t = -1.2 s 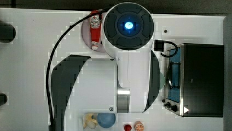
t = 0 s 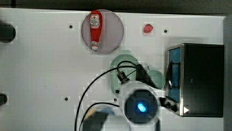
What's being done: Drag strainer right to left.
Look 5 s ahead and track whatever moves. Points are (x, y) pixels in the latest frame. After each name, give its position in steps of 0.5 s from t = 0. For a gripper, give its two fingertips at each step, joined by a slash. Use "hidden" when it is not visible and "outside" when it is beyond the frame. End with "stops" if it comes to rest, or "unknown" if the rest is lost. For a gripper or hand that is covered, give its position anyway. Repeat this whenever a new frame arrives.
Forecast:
green oval strainer: (125, 76) (125, 76) (125, 76) (124, 77) (123, 78) (114, 79) (102, 80) (92, 81) (82, 78) (69, 78) (55, 81)
black robot gripper: (132, 79)/(147, 97) (128, 70)/(130, 90) (127, 70)/(128, 88) (121, 74)/(122, 84) (116, 77)/(117, 82) (106, 77)/(107, 82) (95, 78)/(95, 83) (83, 78)/(84, 83) (72, 74)/(73, 79) (63, 73)/(63, 78) (51, 76)/(52, 81)

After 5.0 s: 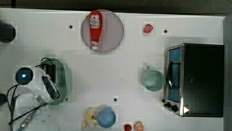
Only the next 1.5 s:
black robot gripper: (52, 76)/(52, 81) (46, 77)/(46, 82) (48, 72)/(48, 88) (65, 74)/(74, 98)

